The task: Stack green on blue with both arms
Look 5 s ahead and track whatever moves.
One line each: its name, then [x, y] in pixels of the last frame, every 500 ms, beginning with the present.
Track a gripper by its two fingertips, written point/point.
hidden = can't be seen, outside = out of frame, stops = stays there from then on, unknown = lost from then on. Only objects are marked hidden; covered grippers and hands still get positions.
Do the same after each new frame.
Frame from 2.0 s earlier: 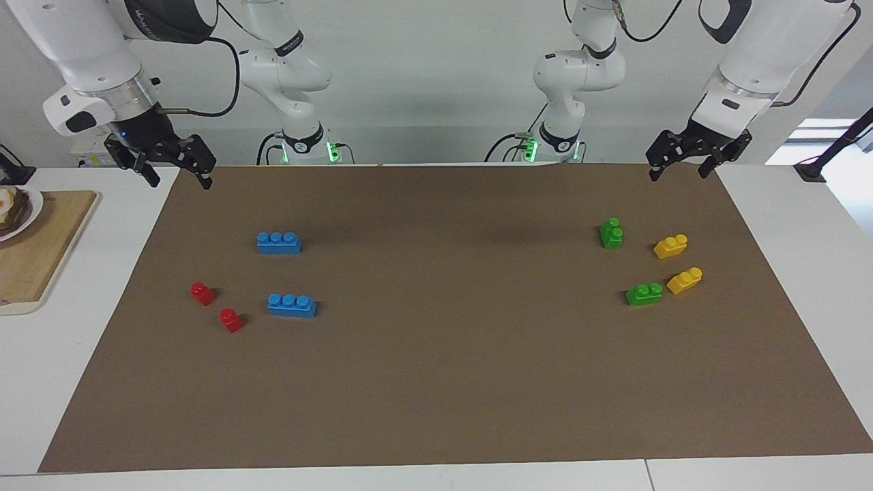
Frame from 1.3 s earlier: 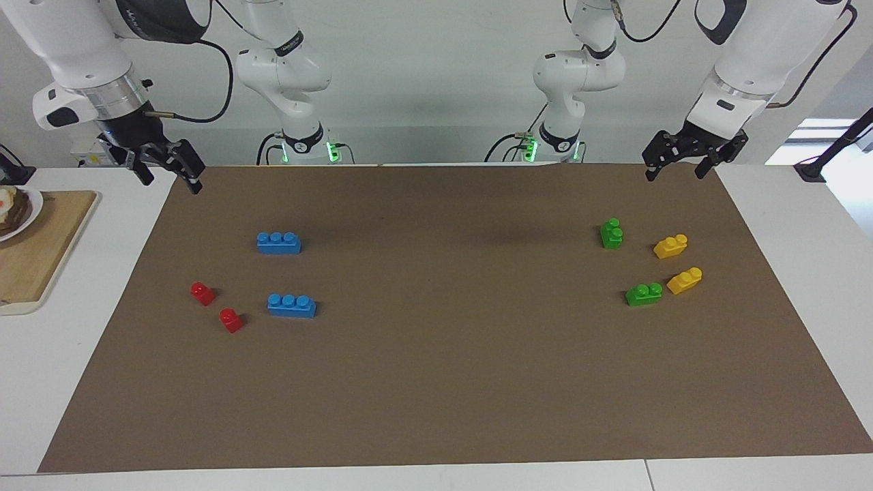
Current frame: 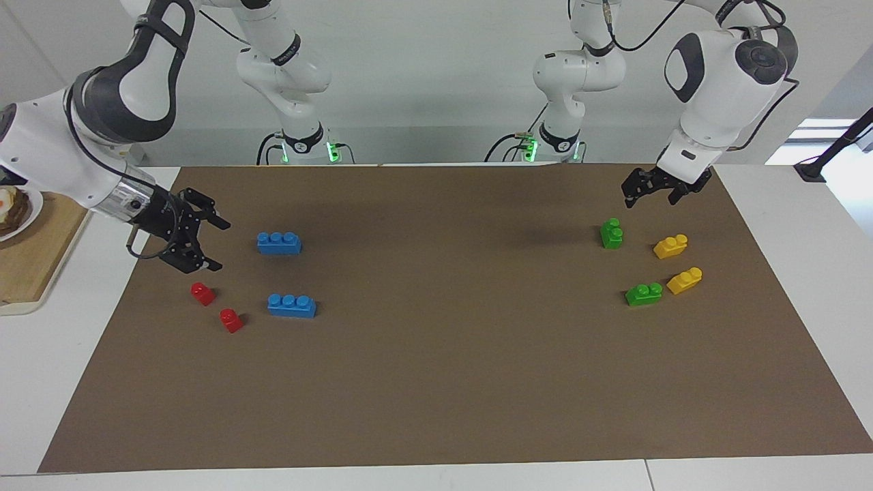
long blue brick: [292, 306] [292, 306] [292, 306] [292, 306] [292, 306] [292, 306] [292, 306] [291, 309] [359, 302] [436, 286] [459, 286]
green brick: [611, 233] [611, 233] [611, 233] [611, 233] [611, 233] [611, 233] [611, 233] [611, 236] [631, 235] [626, 239] [607, 240]
robot's left gripper: [631, 205]/[670, 201] [611, 214]/[648, 211] [598, 224]/[633, 221] [603, 229]/[636, 227] [597, 235]/[630, 233] [597, 236]/[626, 234] [596, 235]/[625, 233] [602, 237]/[617, 236] [622, 235]/[635, 234] [619, 243]/[631, 239] [602, 245]/[611, 238]
robot's right gripper: [227, 230]/[219, 268] [243, 268]/[230, 306] [262, 280]/[249, 317] [270, 290]/[258, 326] [279, 289]/[271, 324] [282, 292]/[273, 325] [284, 300]/[278, 320] [282, 305]/[279, 318] [346, 299]/[344, 313] [431, 282]/[430, 295] [449, 281]/[448, 294]

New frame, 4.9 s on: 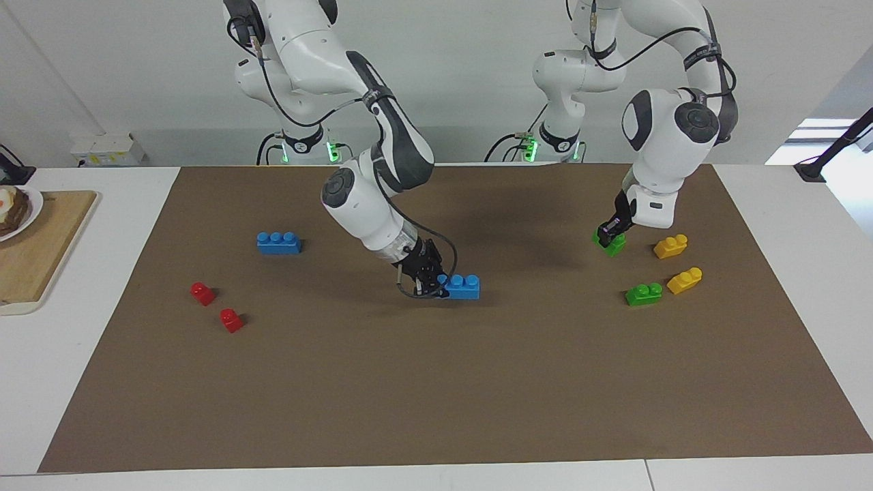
green brick: [610, 240] [591, 241] [551, 246] [517, 256] [486, 272] [473, 279] stops
robot's left gripper: [605, 245]/[614, 238] [588, 247]/[595, 239] [548, 250]/[551, 239] [520, 254]/[520, 243] [490, 283]/[489, 271] [477, 289]/[476, 276] [475, 290]/[474, 278] [472, 287]/[471, 275] [471, 289]/[470, 278] [471, 289]/[471, 278] [484, 295]/[486, 273]

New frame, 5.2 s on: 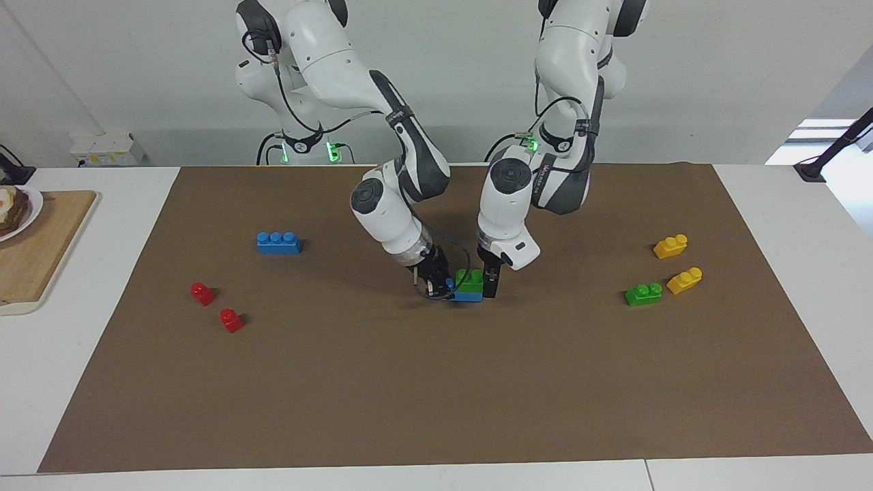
robot's left gripper: [487, 296]/[489, 266] [522, 286]/[523, 253] [577, 252]/[587, 223] [617, 214]/[642, 192] [649, 195]/[677, 176] [655, 201]/[688, 184] [644, 206]/[680, 192] [644, 189]/[683, 178] [643, 188]/[682, 178] [638, 186]/[679, 179] [627, 185]/[669, 179]
robot's right gripper: [452, 286]/[452, 298] [447, 286]/[446, 305] [436, 289]/[434, 313] [381, 282]/[379, 314] [291, 264]/[315, 283] [194, 225]/[237, 229] [184, 186]/[231, 187] [181, 181]/[229, 182] stops

